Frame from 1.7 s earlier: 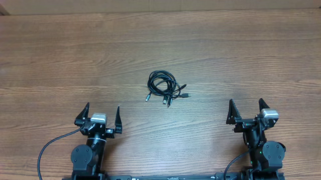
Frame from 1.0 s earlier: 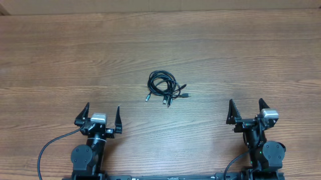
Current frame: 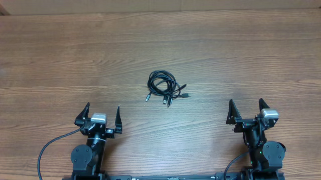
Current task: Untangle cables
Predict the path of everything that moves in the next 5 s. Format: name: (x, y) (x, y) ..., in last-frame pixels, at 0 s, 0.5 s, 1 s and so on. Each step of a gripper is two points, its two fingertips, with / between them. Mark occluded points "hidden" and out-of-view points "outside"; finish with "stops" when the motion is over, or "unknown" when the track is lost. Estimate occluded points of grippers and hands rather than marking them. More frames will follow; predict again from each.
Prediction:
robot's left gripper: (90, 104)/(118, 107) (89, 106)/(117, 108) (91, 106)/(117, 108) (92, 104)/(119, 106) (93, 105)/(119, 107) (92, 110)/(119, 111) (93, 93)/(120, 92) (113, 75)/(134, 75) (140, 76)/(157, 79) (145, 82)/(156, 84) (151, 78)/(151, 79)
robot's right gripper: (232, 101)/(258, 100) (233, 102)/(258, 103) (235, 103)/(260, 105) (231, 104)/(256, 107) (232, 106)/(256, 110) (231, 97)/(256, 102) (224, 94)/(248, 98) (225, 92)/(248, 96) stops

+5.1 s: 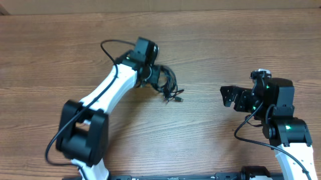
black cable with silver plug: (165, 82) (169, 84) (171, 82) (166, 82) (159, 82) (152, 82) (158, 83) (168, 85) (167, 89) (169, 91) (175, 90)
black cable with large USB plug: (167, 84) (171, 85) (172, 84) (167, 83) (159, 83) (151, 83) (157, 84) (168, 86) (168, 91) (168, 94) (173, 94)
thin black cable with small plugs: (166, 82) (171, 84) (172, 83) (168, 83) (161, 83) (155, 83) (160, 84) (168, 86) (168, 90) (168, 94) (173, 94)
robot's left gripper: (153, 74)/(153, 74) (159, 76)/(159, 76) (160, 77)/(160, 77) (159, 73)/(159, 73) (152, 76)/(152, 76) (149, 73)/(149, 73) (148, 68)/(148, 68) (161, 77)/(161, 77) (165, 78)/(165, 79) (149, 70)/(165, 78) (146, 85)/(158, 87)
robot's right gripper: (222, 88)/(244, 91) (207, 85)/(229, 84) (180, 82)/(192, 78) (178, 85)/(184, 84) (196, 87)/(196, 87) (205, 91)/(207, 92) (197, 89)/(220, 91) (176, 75)/(192, 73) (170, 76)/(179, 75) (178, 83)/(178, 83) (183, 84)/(184, 84)

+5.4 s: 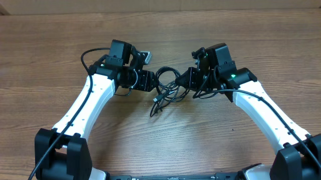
black cable with silver plug: (171, 87) (169, 84) (178, 92) (194, 102) (200, 105) (200, 105) (193, 105) (180, 103) stops
black cable with large USB plug: (169, 91) (167, 87) (175, 94) (192, 104) (199, 107) (199, 107) (192, 106) (179, 105) stops
thin black cable with small plugs: (169, 90) (166, 86) (174, 94) (189, 102) (195, 104) (195, 104) (188, 103) (176, 102) stops
robot's left gripper: (149, 82)/(158, 83) (149, 83)/(157, 84) (139, 84)/(145, 84) (138, 85)/(147, 83) (146, 87)/(157, 87) (141, 90)/(155, 91) (135, 80)/(152, 83) (134, 79)/(152, 82) (152, 68)/(170, 74) (168, 75)/(181, 83) (174, 86)/(183, 92)
robot's right gripper: (177, 81)/(177, 81) (170, 77)/(170, 77) (173, 78)/(173, 78) (202, 99)/(210, 102) (226, 93)/(239, 100) (226, 99)/(236, 105) (204, 102)/(215, 106) (180, 109)/(190, 106) (193, 87)/(211, 86) (208, 79)/(226, 84) (207, 81)/(225, 86)

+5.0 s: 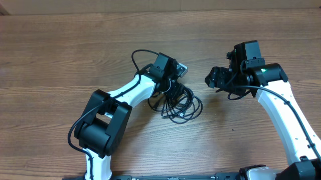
black cable with silver plug: (180, 103) (183, 102) (179, 85) (175, 78) (172, 84) (175, 89) (186, 87) (184, 84) (175, 90) (165, 94) (161, 94)
black cable with large USB plug: (179, 105) (181, 103) (177, 87) (174, 81) (170, 87) (172, 90) (176, 87) (164, 80) (151, 81) (146, 89) (146, 93)
thin black cable with small plugs: (176, 102) (178, 102) (175, 86) (173, 81) (170, 87) (171, 90) (176, 87) (163, 79) (149, 80) (143, 82) (142, 80)
robot's left gripper: (174, 86)/(183, 92) (175, 92)/(175, 92) (166, 68)/(166, 68) (168, 70)/(168, 70) (166, 79)/(166, 79) (150, 91)/(150, 91) (130, 88)/(130, 88) (78, 69)/(78, 69) (57, 54)/(57, 54) (49, 62)/(67, 53) (102, 65)/(119, 63)
robot's right gripper: (207, 81)/(225, 86) (206, 81)/(224, 87) (204, 80)/(221, 85) (182, 77)/(197, 77) (186, 72)/(186, 72) (197, 80)/(198, 80) (215, 84)/(215, 84) (216, 85)/(216, 85) (196, 90)/(196, 90) (194, 93)/(202, 91) (208, 86)/(222, 88)

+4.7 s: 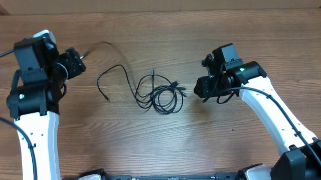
black cable with silver plug: (161, 94) (161, 94) (161, 94) (162, 92) (165, 82) (166, 75) (163, 72) (166, 70) (170, 73) (180, 80) (186, 84)
black cable with large USB plug: (146, 93) (146, 93) (146, 93) (147, 92) (149, 90) (150, 91) (151, 92) stops
thin black cable with small plugs: (143, 82) (141, 80) (141, 80) (141, 79) (141, 74) (141, 71) (140, 69) (141, 69) (143, 70) (147, 73) (150, 75)
robot's left gripper: (62, 63)/(81, 55) (125, 72)/(141, 74) (153, 85)/(163, 89) (154, 91)/(162, 94) (159, 91)/(159, 91) (158, 66)/(158, 67) (152, 68)/(152, 68) (157, 63)/(157, 63) (151, 68)/(151, 68) (128, 64)/(128, 64) (123, 71)/(136, 72)
robot's right gripper: (197, 91)/(208, 90) (210, 85)/(225, 89) (210, 86)/(225, 90) (210, 86)/(225, 90) (207, 86)/(224, 90) (183, 78)/(192, 78) (179, 79)/(185, 78) (178, 78)/(184, 77) (193, 79)/(193, 79) (228, 85)/(228, 85) (212, 70)/(219, 71)

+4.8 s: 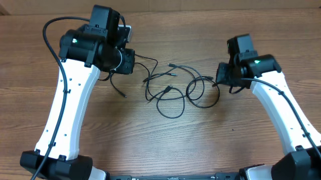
black cable with silver plug: (186, 84) (186, 84) (186, 84) (185, 83) (185, 83) (184, 82) (183, 80) (226, 64) (300, 72) (288, 81) (297, 85)
black cable with large USB plug: (153, 93) (153, 93) (153, 93) (153, 93) (153, 93) (145, 95) (134, 98) (112, 89) (110, 92) (117, 94) (118, 95)
thin black cable with small plugs: (150, 75) (150, 75) (150, 75) (150, 75) (150, 75) (143, 76) (134, 78) (123, 76) (123, 78) (126, 80) (126, 80)
robot's left gripper: (125, 66)/(132, 67) (128, 76)/(142, 77) (140, 81)/(155, 83) (139, 87)/(153, 89) (142, 86)/(153, 87) (146, 85)/(149, 86) (121, 91)/(121, 91) (91, 82)/(91, 82) (94, 83)/(94, 83) (102, 85)/(102, 85) (103, 86)/(103, 86)
robot's right gripper: (223, 76)/(223, 76) (205, 75)/(215, 75) (198, 83)/(207, 83) (194, 87)/(194, 87) (193, 88)/(193, 88) (194, 89)/(194, 89) (214, 76)/(214, 76) (262, 28)/(262, 28) outside outside outside

